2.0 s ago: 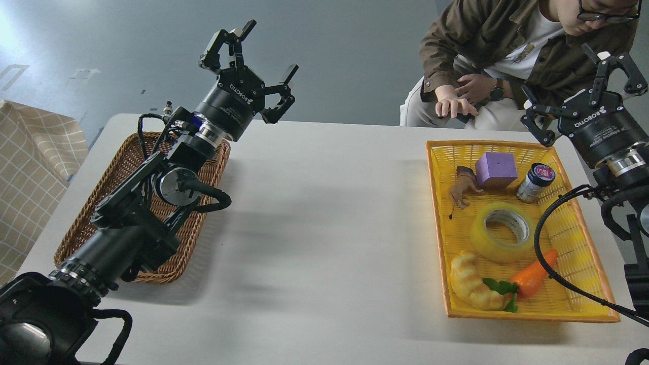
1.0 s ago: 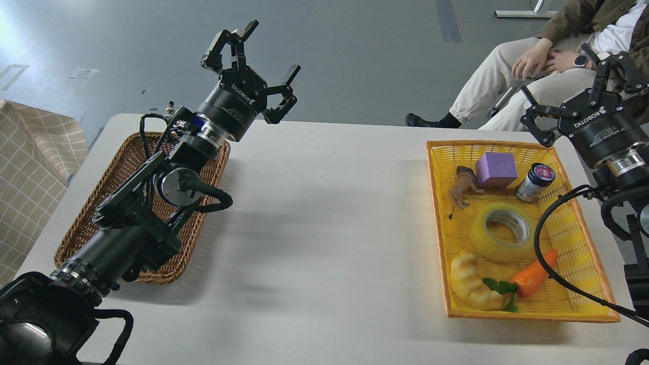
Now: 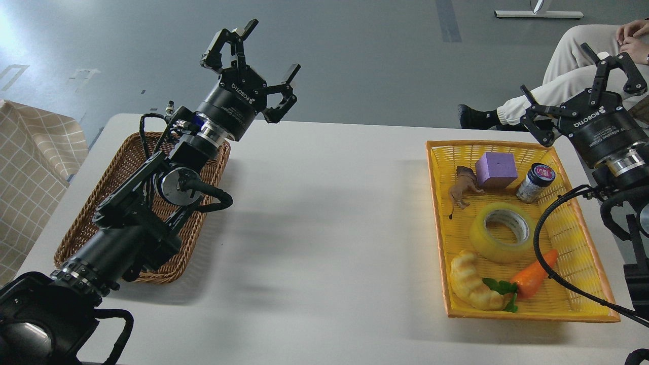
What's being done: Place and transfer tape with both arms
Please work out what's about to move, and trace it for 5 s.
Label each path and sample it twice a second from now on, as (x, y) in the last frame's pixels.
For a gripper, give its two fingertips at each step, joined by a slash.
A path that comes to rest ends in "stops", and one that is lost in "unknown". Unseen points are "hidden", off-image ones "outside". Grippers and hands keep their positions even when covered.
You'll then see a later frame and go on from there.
robot's left gripper: (253, 22)/(293, 62) (254, 24)/(293, 64) (266, 26)/(301, 68) (263, 18)/(299, 61) (255, 18)/(294, 59) (254, 20)/(293, 60) (254, 20)/(292, 61) (250, 19)/(289, 59) stops
robot's right gripper: (585, 46)/(528, 84) (585, 46)/(528, 84) (585, 46)/(528, 84) (585, 46)/(528, 84) (611, 41)/(555, 85) (620, 64)/(609, 113) (559, 136)/(590, 164) (531, 150)/(569, 171) (536, 157)/(576, 177) (533, 162)/(572, 181) (526, 192)/(566, 204)

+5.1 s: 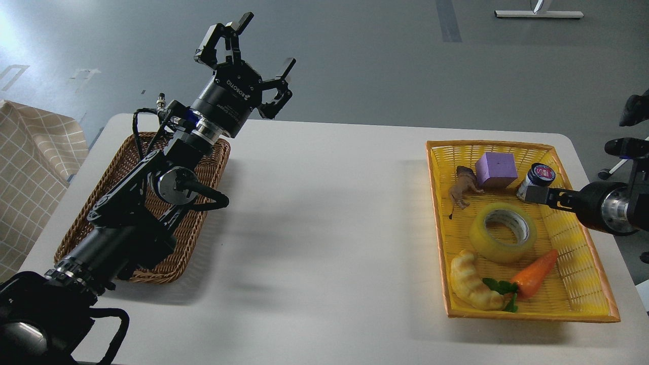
yellow tape roll: (502, 232) (502, 232) (490, 215) (472, 192) (455, 170) (385, 178) (340, 206) (332, 220) stops
robot's right gripper: (529, 196)/(567, 205) (520, 219)/(550, 223) (515, 230)/(535, 232) (525, 223)/(525, 223) (484, 168)/(484, 168) (380, 157)/(380, 157) (359, 203)/(359, 203) (348, 211)/(352, 209) (335, 214)/(373, 205) (369, 103)/(406, 119) outside/(490, 25)

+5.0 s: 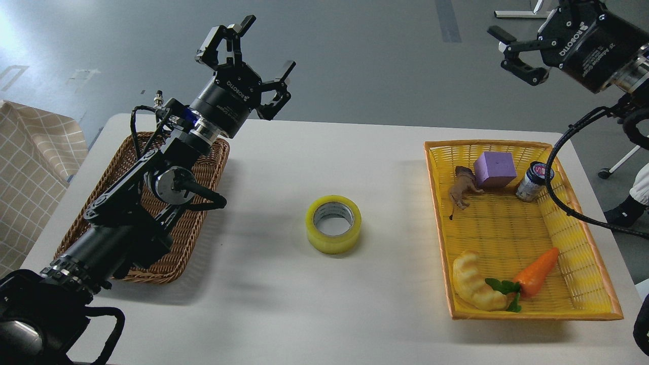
yellow tape roll: (334, 224) (334, 224) (334, 224) (334, 224) (334, 224) (334, 224) (334, 224) (333, 212) (274, 142) (181, 145) (148, 196)
robot's left gripper: (250, 17)/(288, 59) (251, 11)/(285, 55) (327, 56)/(319, 77) (372, 186)/(345, 159) (344, 214)/(320, 185) (334, 202)/(318, 186) (330, 207)/(320, 197) (325, 195)/(325, 195) (268, 123)/(268, 123) (137, 124)/(137, 124) (131, 185)/(131, 185)
robot's right gripper: outside/(492, 24) outside/(542, 29) (607, 66)/(546, 97) (602, 93)/(544, 121) (600, 94)/(543, 122) (595, 100)/(539, 128) (594, 96)/(537, 125) (594, 96)/(538, 125) (594, 95)/(537, 124) (592, 96)/(535, 125) (588, 95)/(532, 124)

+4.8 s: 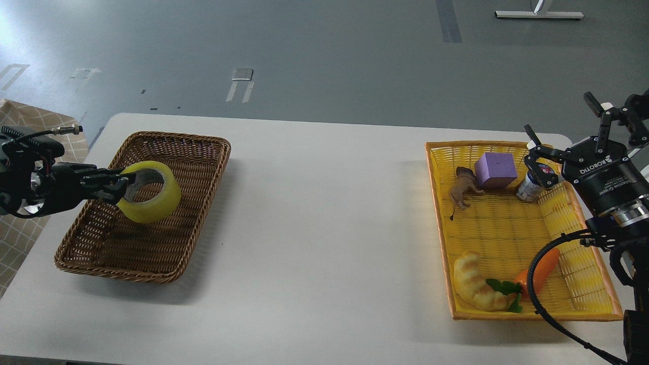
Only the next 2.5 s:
yellow tape roll: (148, 192) (149, 206) stops
robot's left gripper: (130, 171)/(130, 171) (131, 188)/(131, 188) (148, 181)/(113, 174) outside/(175, 24) outside/(285, 22) (223, 11)/(266, 52)
robot's right gripper: (588, 95)/(532, 124) (588, 95)/(532, 124) (588, 96)/(532, 125) (583, 93)/(526, 123) (579, 39)/(519, 78) (540, 42)/(492, 83)

